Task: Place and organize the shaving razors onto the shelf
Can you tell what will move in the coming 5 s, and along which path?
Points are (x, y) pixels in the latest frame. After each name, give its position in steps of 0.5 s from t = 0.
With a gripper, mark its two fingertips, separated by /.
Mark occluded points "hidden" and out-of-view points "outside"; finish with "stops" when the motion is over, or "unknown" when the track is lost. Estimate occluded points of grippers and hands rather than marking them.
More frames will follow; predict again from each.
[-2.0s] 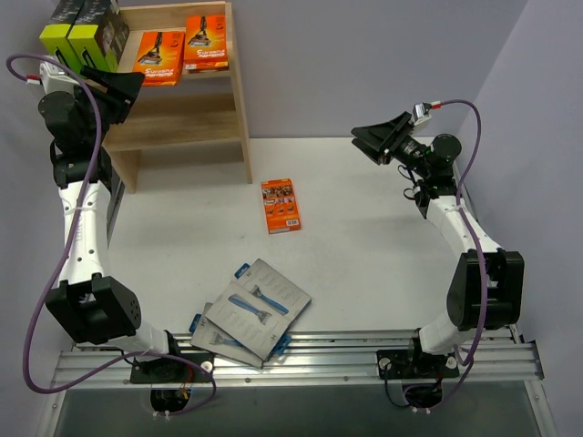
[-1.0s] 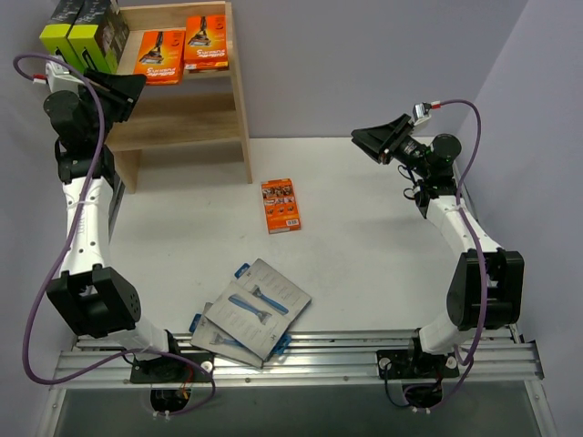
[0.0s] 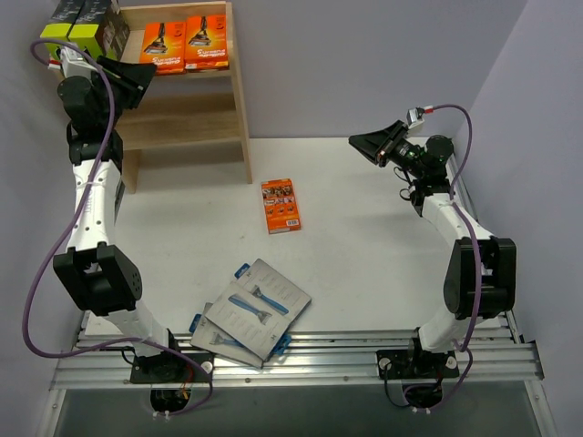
orange razor box: (281, 206) (281, 206) (281, 206) (281, 206) (281, 206) (281, 206) (281, 206) (281, 206) (293, 206) (319, 207) (328, 206)
robot's left gripper: (149, 73)/(153, 64) (151, 70)/(156, 61) (152, 70)/(158, 59) (147, 71)/(153, 57) (131, 76)/(143, 59) (120, 134)/(148, 121) (163, 184)/(191, 178) (162, 195)/(192, 188) stops
robot's right gripper: (351, 138)/(351, 140) (350, 139)/(350, 141) (349, 137)/(350, 150) (347, 138)/(352, 155) (337, 149)/(348, 164) (294, 194)/(319, 199) (278, 206)/(307, 202) (259, 214)/(288, 204) (277, 220)/(295, 212) (320, 215)/(334, 215) (345, 221)/(348, 223)

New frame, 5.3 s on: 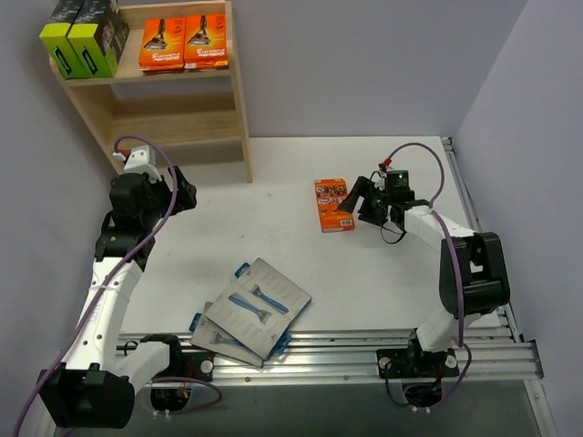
orange razor box: (333, 205) (334, 205) (335, 204) (338, 201) (352, 193) (362, 201) (366, 208) (361, 208) (348, 206) (343, 206) (343, 206)
robot's left gripper: (164, 195)/(194, 188) (166, 196)/(195, 189) (168, 196)/(197, 190) (170, 197)/(199, 191) (171, 197)/(200, 191) (173, 198)/(201, 191) (174, 198)/(202, 192) (175, 198)/(203, 192) (176, 198)/(204, 192) stops
robot's right gripper: (339, 209)/(359, 218) (313, 211)/(343, 208) (322, 227)/(352, 218) (326, 217)/(345, 214) (347, 203)/(360, 209) (389, 209)/(394, 218) (393, 220)/(402, 236) (401, 201)/(413, 217) (335, 217)/(351, 229) (373, 188)/(385, 199) (372, 173)/(380, 178)

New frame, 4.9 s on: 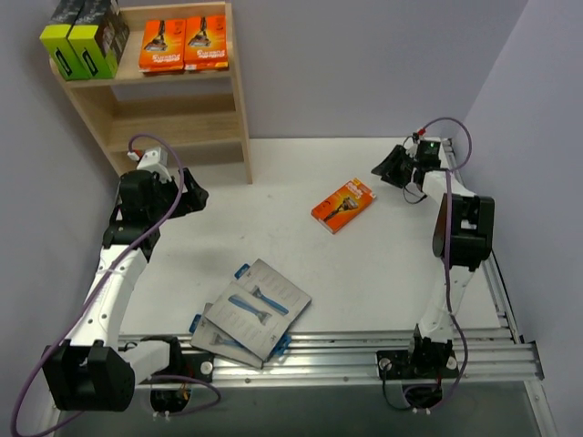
orange razor box: (343, 206) (343, 206) (329, 201) (313, 196) (292, 199) (266, 228) (252, 267) (260, 269) (257, 256) (231, 229) (205, 202)
robot's left gripper: (179, 198)/(206, 192) (184, 200)/(210, 194) (185, 200)/(211, 193) (195, 198)/(221, 194) (236, 180)/(257, 197) (247, 174)/(261, 206) (262, 220)/(270, 249) (260, 241)/(265, 259) (260, 249)/(262, 258) (241, 239)/(247, 247) (182, 193)/(191, 193)
robot's right gripper: (373, 172)/(382, 178) (365, 186)/(372, 191) (359, 196)/(360, 197) (336, 182)/(337, 183) (299, 183)/(300, 183) (274, 210)/(274, 209) (266, 237)/(266, 235) (268, 241)/(268, 239) (269, 242)/(268, 239) (289, 204)/(297, 190) (277, 212)/(286, 205)

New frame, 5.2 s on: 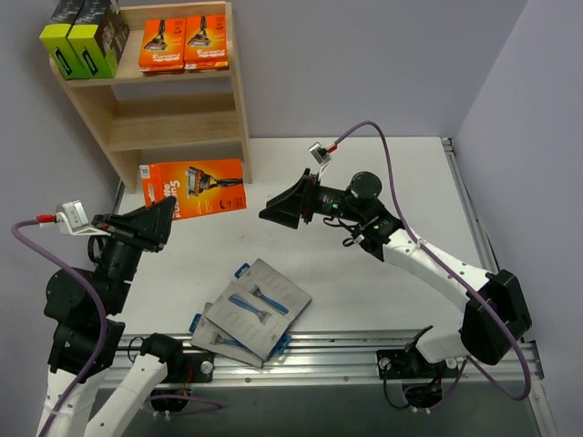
orange razor box: (193, 189) (209, 195) (215, 198) (232, 201) (255, 211) (261, 226) (261, 229) (261, 234) (262, 238) (264, 237) (258, 221)
robot's left gripper: (168, 195)/(173, 194) (179, 199)/(182, 199) (189, 205)/(191, 205) (197, 221)/(214, 228) (207, 223)/(227, 238) (208, 217)/(230, 224) (216, 219)/(235, 225) (231, 227)/(243, 230) (236, 235)/(241, 234) (238, 240)/(241, 239) (239, 243)/(242, 242)
robot's right gripper: (260, 212)/(267, 202) (252, 203)/(250, 196) (251, 200)/(250, 199) (263, 197)/(261, 195) (285, 208)/(283, 210) (287, 215)/(285, 218) (287, 217)/(286, 219) (288, 219)/(287, 221) (289, 221)/(287, 223) (293, 220)/(291, 222) (297, 217)/(295, 219)

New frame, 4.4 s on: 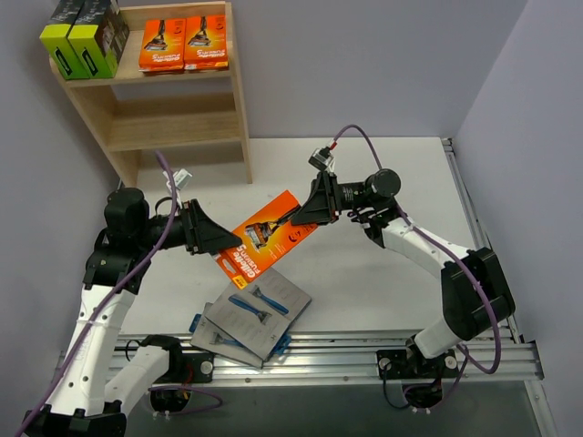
orange razor box: (265, 239) (259, 224) (252, 208) (241, 180) (209, 101) (177, 21) (186, 24) (196, 29) (202, 32) stops
robot's left gripper: (238, 239)/(241, 238) (239, 243)/(242, 243) (231, 225)/(234, 224) (213, 189)/(217, 187) (175, 86)/(178, 84) (156, 30)/(157, 24) (180, 34)/(182, 27) (185, 43)/(188, 36) (188, 51)/(201, 30) (186, 48)/(210, 31) (189, 45)/(217, 34)
robot's right gripper: (292, 221)/(290, 223) (296, 217)/(295, 219) (297, 190)/(299, 184) (323, 182)/(338, 182) (342, 183)/(362, 187) (339, 186)/(359, 191) (338, 190)/(357, 194) (336, 194)/(356, 198) (335, 195)/(354, 200) (333, 199)/(352, 203) (332, 200)/(351, 205)

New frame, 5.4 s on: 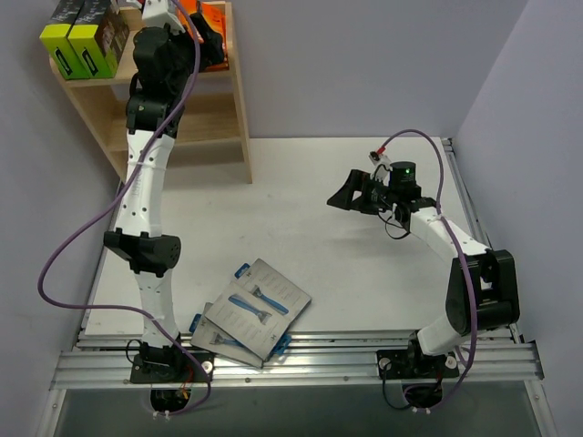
robot's left gripper: (186, 44)/(218, 36) (167, 43)/(203, 37) (163, 43)/(198, 36) (174, 48)/(204, 39) (182, 42)/(210, 33) (182, 38)/(210, 30) (181, 36)/(210, 29) (171, 7)/(203, 3) (131, 22)/(163, 14) (122, 42)/(150, 32) (123, 45)/(150, 36)
robot's right gripper: (328, 202)/(347, 205) (327, 203)/(346, 206) (325, 205)/(345, 207) (325, 205)/(345, 207) (325, 206)/(346, 208) (325, 208)/(346, 210) (317, 210)/(338, 211) (304, 219)/(323, 215) (305, 220)/(323, 217) stops

